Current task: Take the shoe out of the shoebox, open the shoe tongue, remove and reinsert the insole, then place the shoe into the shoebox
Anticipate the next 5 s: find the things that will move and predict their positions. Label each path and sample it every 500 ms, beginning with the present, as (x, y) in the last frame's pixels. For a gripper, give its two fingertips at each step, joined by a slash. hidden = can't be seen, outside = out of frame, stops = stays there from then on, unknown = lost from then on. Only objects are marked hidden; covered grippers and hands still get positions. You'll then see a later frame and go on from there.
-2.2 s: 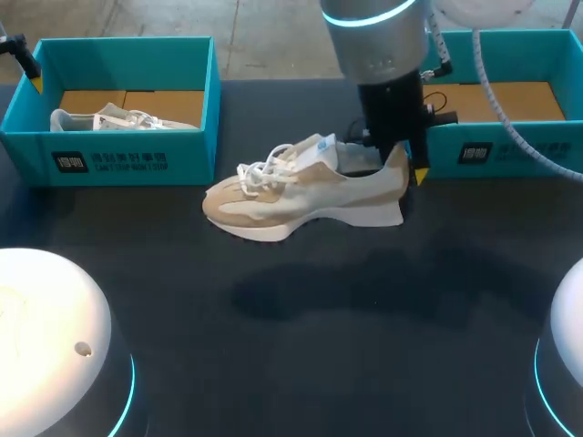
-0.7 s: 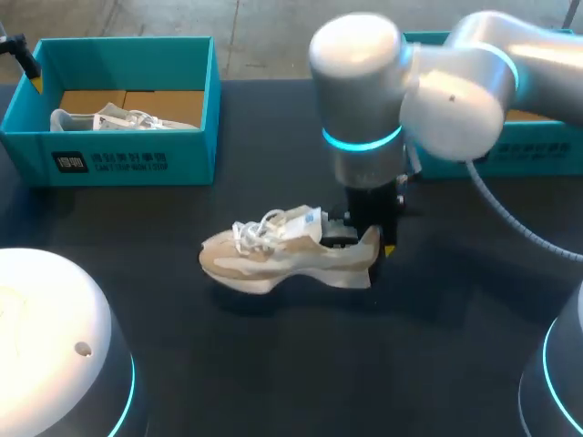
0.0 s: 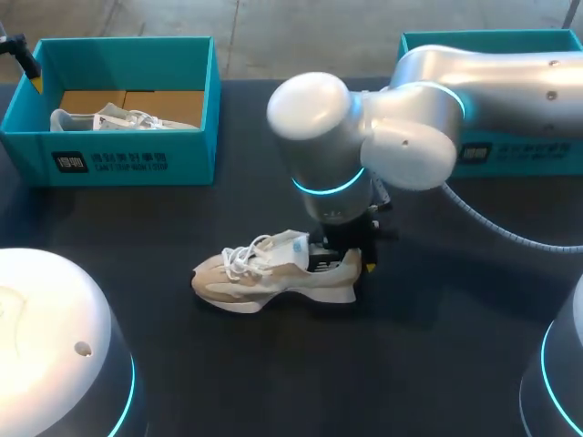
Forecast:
robot's right gripper: (359, 269)/(367, 268) (335, 266)/(375, 264) (327, 246)/(374, 229) (333, 246)/(379, 226) (333, 259)/(365, 221) (349, 275)/(361, 228) (374, 286)/(386, 240) (390, 271)/(395, 223) (392, 270)/(391, 224) (393, 281)/(390, 235) (399, 286)/(396, 242)

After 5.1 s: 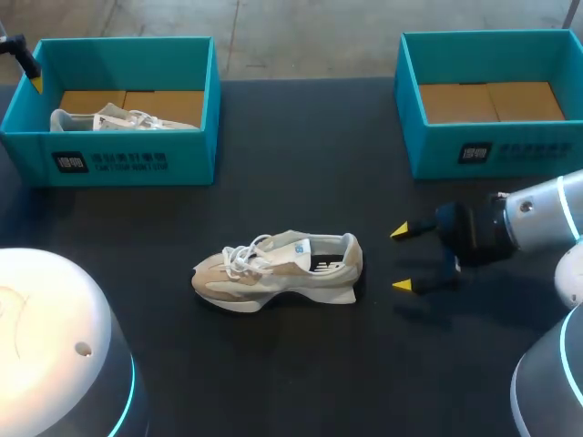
robot's left gripper: (38, 90)/outside (38, 90)/outside (38, 90)/outside (38, 90)/outside (38, 90)/outside (38, 90)/outside (38, 90)/outside (38, 90)/outside (60, 93)/(13, 112) (82, 88)/(46, 119) (75, 84)/(60, 122)
robot's right gripper: (396, 285)/(394, 242) (375, 282)/(378, 241) (357, 284)/(362, 243) (342, 289)/(347, 249) (331, 292)/(336, 252) (330, 293)/(334, 258) stops

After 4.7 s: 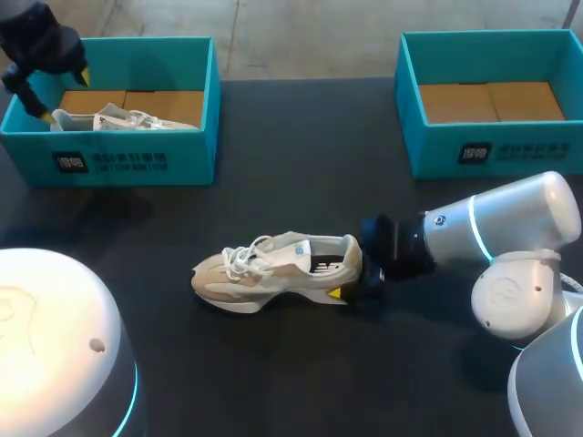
robot's left gripper: (82, 86)/(53, 120) (76, 86)/(64, 125) (77, 96)/(89, 132) (79, 95)/(114, 122) (98, 128)/(141, 142) (123, 151)/(169, 159) (162, 170)/(208, 182) (166, 173)/(212, 184) (170, 195)/(219, 200) (194, 212)/(244, 217) (217, 228)/(268, 235)

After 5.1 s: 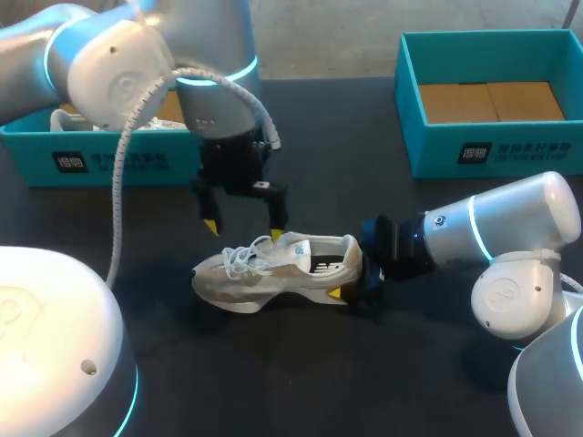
robot's left gripper: (222, 230)/(273, 237) (242, 234)/(291, 246) (250, 230)/(299, 246) (262, 230)/(309, 245) (271, 231)/(316, 249) (267, 240)/(310, 259) (248, 236)/(293, 253) (237, 240)/(280, 253) (256, 249)/(264, 251) (232, 248)/(235, 248) (209, 260)/(211, 260)

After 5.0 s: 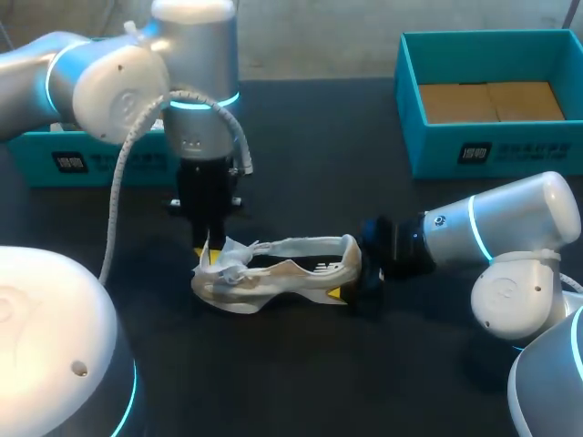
robot's left gripper: (209, 260)/(211, 260) (189, 271)/(207, 272) (172, 273)/(219, 272) (174, 265)/(222, 264) (186, 229)/(227, 235) (220, 198)/(240, 215) (259, 204)/(259, 205) (259, 206)/(260, 206) (274, 197)/(274, 198) (305, 235)/(305, 236) (308, 246)/(308, 247)

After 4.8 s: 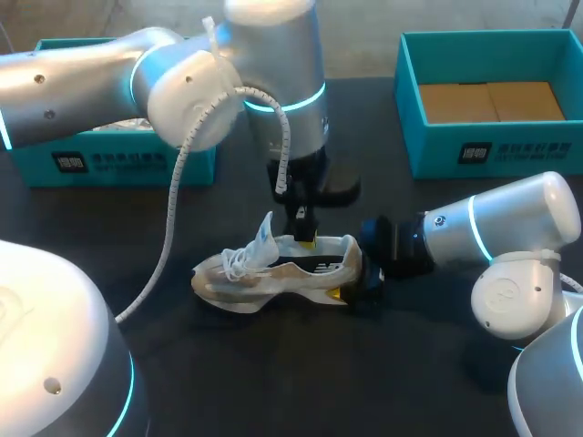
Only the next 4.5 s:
black and blue insole: (281, 274) (281, 274) (281, 274) (281, 274) (281, 274) (281, 274) (281, 273) (281, 272) (281, 270) (280, 260)
robot's left gripper: (310, 246)/(309, 247) (311, 249)/(311, 250) (322, 264)/(322, 265) (317, 270)/(317, 270) (308, 271)/(305, 282) (313, 268)/(309, 286) (305, 261)/(302, 284) (302, 264)/(302, 268) (297, 259)/(297, 263) (291, 251)/(291, 255)

